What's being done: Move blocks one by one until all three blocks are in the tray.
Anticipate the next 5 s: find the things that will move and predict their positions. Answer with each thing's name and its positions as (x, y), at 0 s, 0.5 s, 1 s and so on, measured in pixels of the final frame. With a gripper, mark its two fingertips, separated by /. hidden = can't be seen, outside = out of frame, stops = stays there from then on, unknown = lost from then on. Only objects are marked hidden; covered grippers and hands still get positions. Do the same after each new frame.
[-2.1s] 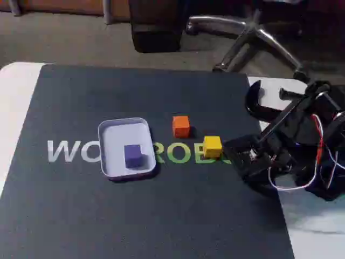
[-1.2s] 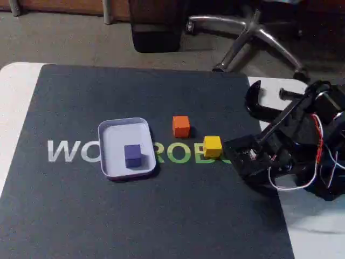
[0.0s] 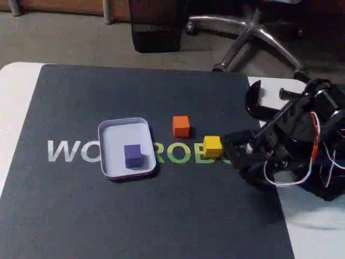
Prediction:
yellow cube: (212, 147) (212, 147) (212, 147) (212, 147) (212, 147) (212, 147) (212, 146) (212, 146) (212, 145) (180, 137) (139, 133)
gripper: (242, 176)/(242, 176) (235, 152)/(235, 152) (232, 142)/(232, 144) (244, 133)/(244, 136) (228, 131)/(227, 139) (216, 134)/(215, 150) (214, 134)/(213, 153) (214, 136)/(214, 156) (210, 140)/(210, 153) (183, 135)/(179, 147) (134, 133)/(125, 140)

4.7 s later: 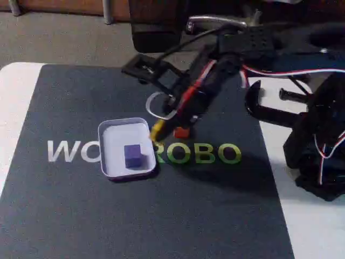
yellow cube: (160, 132) (125, 133) (124, 137) (124, 140) stops
orange cube: (181, 126) (181, 126) (181, 126) (181, 126) (181, 126) (181, 126) (181, 126) (181, 126) (176, 123) (162, 124) (150, 125)
gripper: (162, 130)/(154, 140) (127, 129)/(117, 135) (129, 125)/(118, 132) (149, 121)/(137, 138) (174, 101)/(173, 122) (188, 105)/(191, 126) (181, 109)/(183, 130) (174, 117)/(176, 134) (173, 123)/(173, 134) (163, 121)/(160, 132) (139, 126)/(134, 136)

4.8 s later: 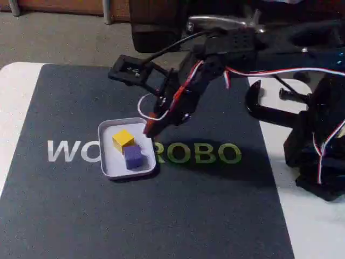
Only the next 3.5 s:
yellow cube: (123, 141) (123, 141) (123, 141) (120, 141) (115, 141) stops
orange cube: (154, 124) (145, 126) (136, 128) (141, 141) (137, 142) stops
gripper: (151, 124)/(147, 134) (134, 126)/(128, 137) (134, 126)/(129, 135) (134, 126)/(125, 141) (144, 125)/(136, 144) (169, 108)/(168, 118) (225, 144)/(225, 144) (243, 177)/(243, 178)

